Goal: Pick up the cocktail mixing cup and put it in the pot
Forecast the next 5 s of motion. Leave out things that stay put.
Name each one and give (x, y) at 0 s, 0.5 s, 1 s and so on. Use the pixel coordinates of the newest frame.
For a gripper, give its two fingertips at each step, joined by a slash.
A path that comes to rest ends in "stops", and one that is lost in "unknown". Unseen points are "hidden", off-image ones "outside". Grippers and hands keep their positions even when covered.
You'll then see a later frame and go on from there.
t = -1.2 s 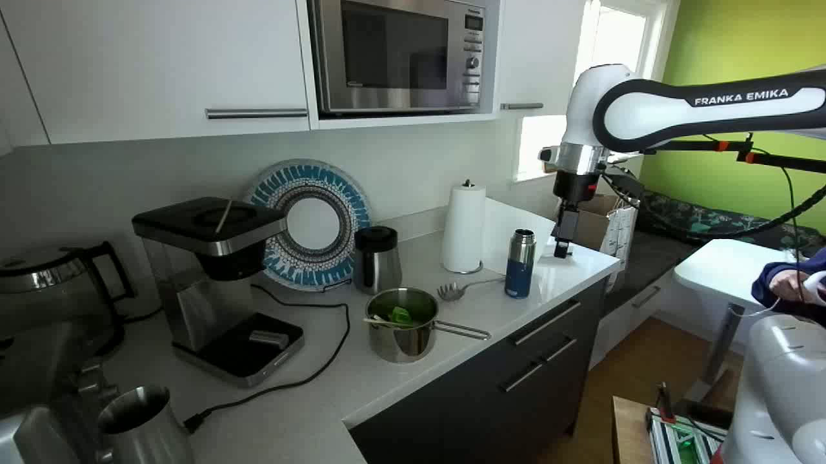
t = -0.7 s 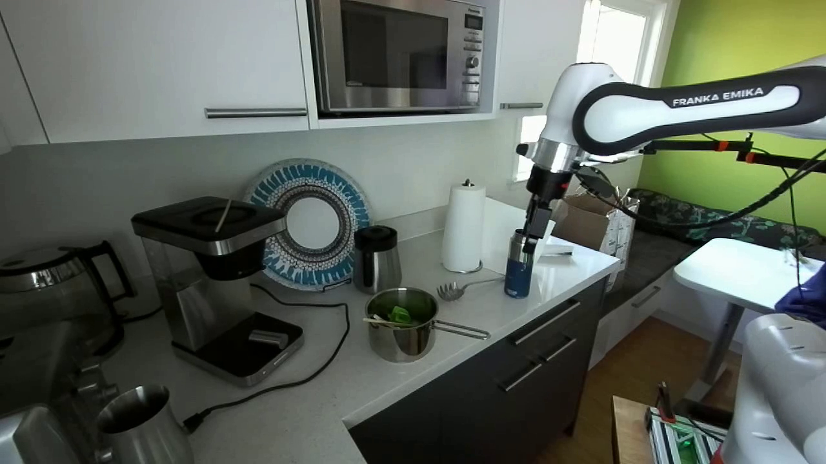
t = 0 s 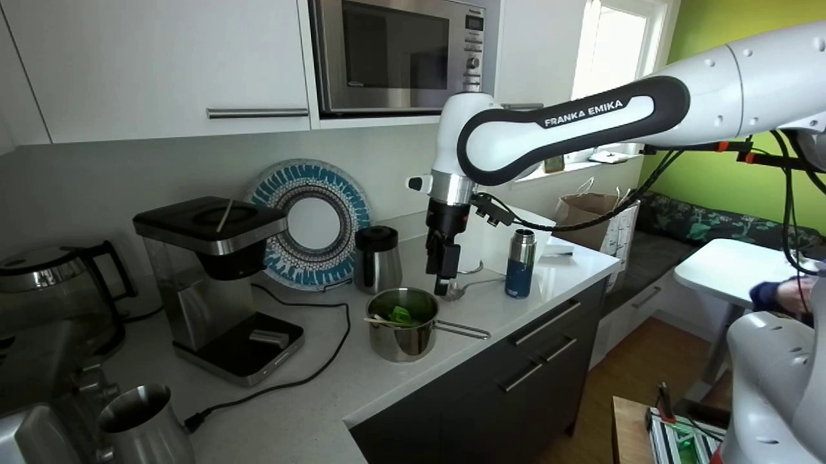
stainless steel mixing cup: (147, 438) (147, 438) (147, 438) (147, 438) (147, 438) (147, 438) (147, 438) (163, 431) (184, 422) (188, 419) (185, 370)
gripper: (432, 274)/(441, 294) (419, 275)/(427, 295) (324, 310)/(330, 341) (293, 318)/(296, 351) (235, 324)/(211, 361) (191, 317)/(149, 358) (198, 335)/(155, 373) (198, 365)/(162, 398) (200, 380)/(191, 389) (200, 384)/(196, 389) (195, 321)/(189, 326)

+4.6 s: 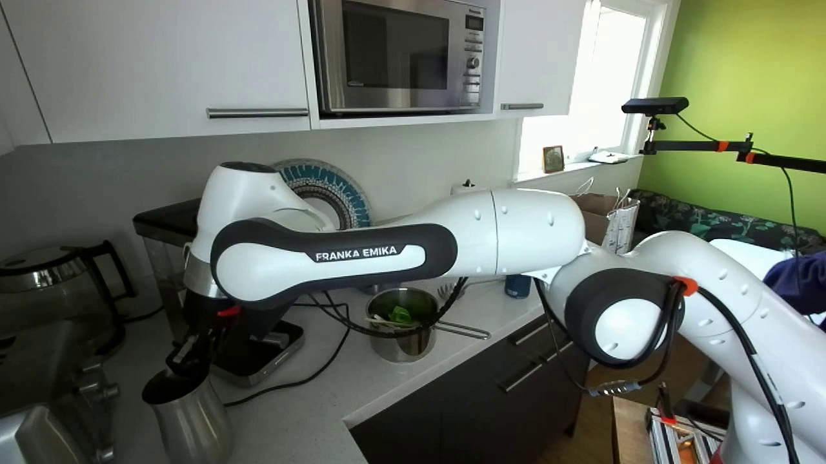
stainless steel mixing cup: (187, 418) (184, 359) (188, 331) (222, 296) (258, 278) (308, 256) (382, 210) (429, 208) (428, 252) (420, 278) (417, 293)
gripper: (199, 380)/(194, 385) (195, 307)/(188, 311) (206, 297)/(199, 301) (230, 252)/(221, 255) (303, 228)/(295, 229) (319, 219)/(311, 220) (410, 182)/(403, 181) (455, 192)/(450, 190) (450, 243)/(446, 241) (440, 273)/(436, 271) (440, 283)/(435, 281)

